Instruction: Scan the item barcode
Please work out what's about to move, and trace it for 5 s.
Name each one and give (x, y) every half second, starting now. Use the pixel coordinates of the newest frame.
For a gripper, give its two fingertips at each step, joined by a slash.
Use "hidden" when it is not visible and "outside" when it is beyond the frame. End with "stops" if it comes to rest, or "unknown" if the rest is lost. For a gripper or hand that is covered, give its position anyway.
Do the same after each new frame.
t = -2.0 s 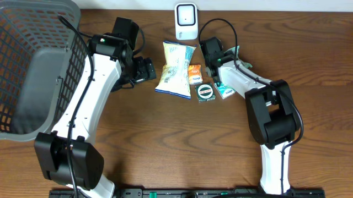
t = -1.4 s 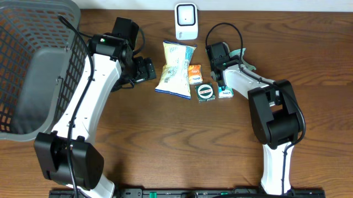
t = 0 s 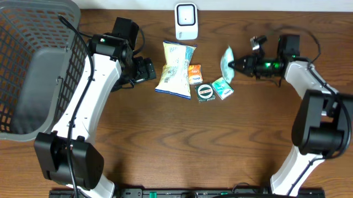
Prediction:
mint green wipes packet: (227, 65) (247, 71) (249, 73) (247, 74) (238, 64) (224, 52) (223, 52) (232, 60) (239, 66) (244, 70) (244, 70)
robot's right gripper: (230, 65)/(230, 65) (252, 70)/(255, 74) (262, 67)/(269, 74) (247, 74)/(254, 79) (238, 69)/(238, 69) (225, 51)/(225, 51) (226, 55)/(226, 55) (239, 69)/(239, 69) (241, 72)/(252, 70) (248, 68)/(252, 70) (248, 70)/(260, 81)

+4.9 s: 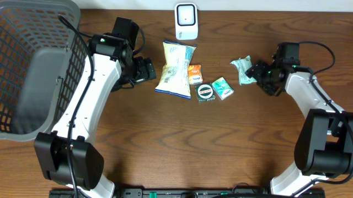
mint green wipes packet: (244, 70) (243, 70) (241, 69) (235, 68) (228, 65) (223, 61) (218, 57) (224, 58) (244, 61) hidden hidden
robot's right gripper: (247, 72)/(259, 84) (248, 72)/(256, 82) (244, 70)/(251, 80) (245, 74)/(245, 74) (234, 51)/(234, 51) (226, 54)/(226, 54) (226, 54)/(226, 54) (232, 56)/(232, 56) (254, 61)/(254, 61) (280, 66)/(280, 66) (268, 76)/(269, 76)

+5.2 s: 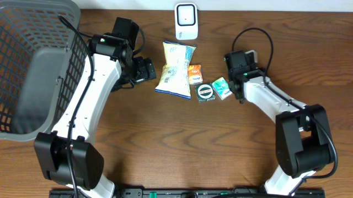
mint green wipes packet: hidden (247, 78) (244, 82) (243, 81) (242, 80) (242, 79) (223, 54) (205, 30) (189, 11) (184, 13) (187, 17)
robot's right gripper: (258, 79)/(264, 77) (222, 73)/(241, 66) (249, 69)/(271, 75) (248, 77)/(261, 89) (240, 76)/(250, 88) (243, 81)/(243, 81) (237, 55)/(237, 55) (216, 16)/(216, 16) (196, 9)/(196, 9) (186, 19)/(186, 19) (188, 20)/(188, 20)

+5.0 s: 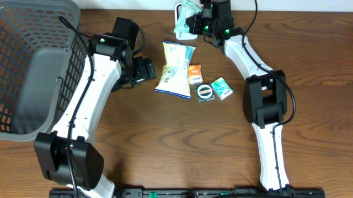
mint green wipes packet: (187, 17) (192, 8) (185, 11) (186, 13) (186, 15) (191, 16) (214, 13) (243, 14) (292, 31) (306, 49) (308, 48)
robot's right gripper: (188, 20)/(188, 20) (198, 6)/(198, 6) (189, 11)/(189, 11) outside (190, 9)/(190, 9) (189, 19)/(189, 19) (198, 17)/(198, 17) (255, 10)/(255, 10) (301, 29)/(301, 29) (306, 33)/(322, 42) (262, 41)/(276, 49)

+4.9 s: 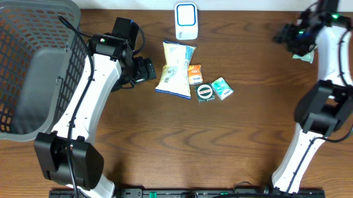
robot's right gripper: (273, 39)/(287, 48) (214, 50)/(235, 54) (186, 67)/(209, 63) (176, 71)/(197, 67) (168, 70)/(184, 66) (176, 73)/(180, 72) (180, 68)/(180, 68) (182, 47)/(182, 47) (195, 43)/(195, 43) (240, 32)/(240, 32) (270, 37)/(270, 37)

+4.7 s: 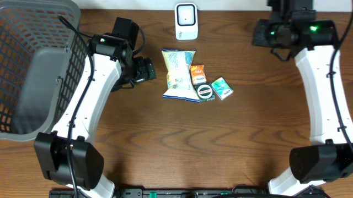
white and yellow snack bag: (180, 75) (180, 75) (180, 75) (180, 75) (179, 75) (179, 74) (192, 63) (221, 45) (248, 63) (266, 75) (266, 75)
robot's right gripper: (258, 34)/(258, 34) (270, 42)/(270, 42) (212, 50)/(221, 50) (175, 74)/(187, 72) (180, 78)/(185, 78) (180, 79)/(180, 79) (191, 61)/(191, 61) (231, 48)/(231, 48) (272, 68)/(273, 69) (248, 69)/(252, 70) (240, 57)/(249, 59)

